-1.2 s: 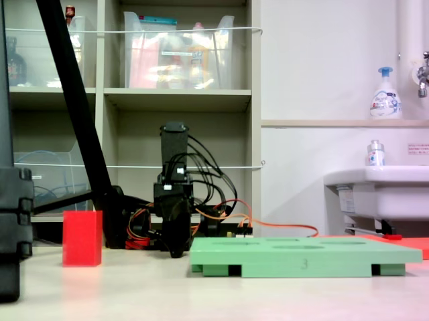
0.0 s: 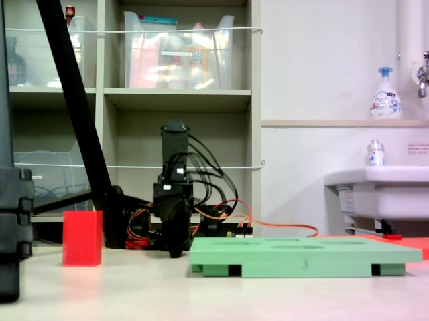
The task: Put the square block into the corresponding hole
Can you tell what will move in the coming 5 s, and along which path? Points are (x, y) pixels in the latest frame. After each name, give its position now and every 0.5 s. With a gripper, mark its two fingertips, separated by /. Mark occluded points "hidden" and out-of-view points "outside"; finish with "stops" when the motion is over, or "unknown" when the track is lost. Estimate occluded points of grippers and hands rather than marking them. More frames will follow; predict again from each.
red square block: (82, 239) (82, 239) (82, 239) (82, 239) (82, 239) (84, 238) (93, 235) (104, 222) (158, 173) (245, 187) (265, 207)
gripper: (173, 288)/(176, 270) (154, 287)/(163, 272) (148, 239)/(161, 231) (137, 198)/(148, 196) (129, 212)/(131, 221) (124, 230)/(124, 242) (124, 234)/(123, 243) (128, 216)/(127, 224) (162, 183)/(186, 180) (209, 195)/(242, 197) (222, 211)/(253, 214)

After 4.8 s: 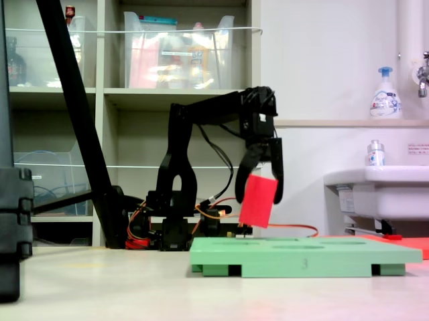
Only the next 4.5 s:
red square block: (258, 201) (276, 215) (288, 220) (286, 225) (285, 230) (284, 235) stops
gripper: (218, 205)/(250, 208) (233, 216)/(265, 219) (243, 222)/(274, 226) (240, 226)/(280, 231) (227, 209)/(287, 214) (217, 190)/(277, 193) (178, 150)/(212, 124) (173, 254)/(176, 228) (176, 288)/(177, 269) (176, 288)/(177, 270)

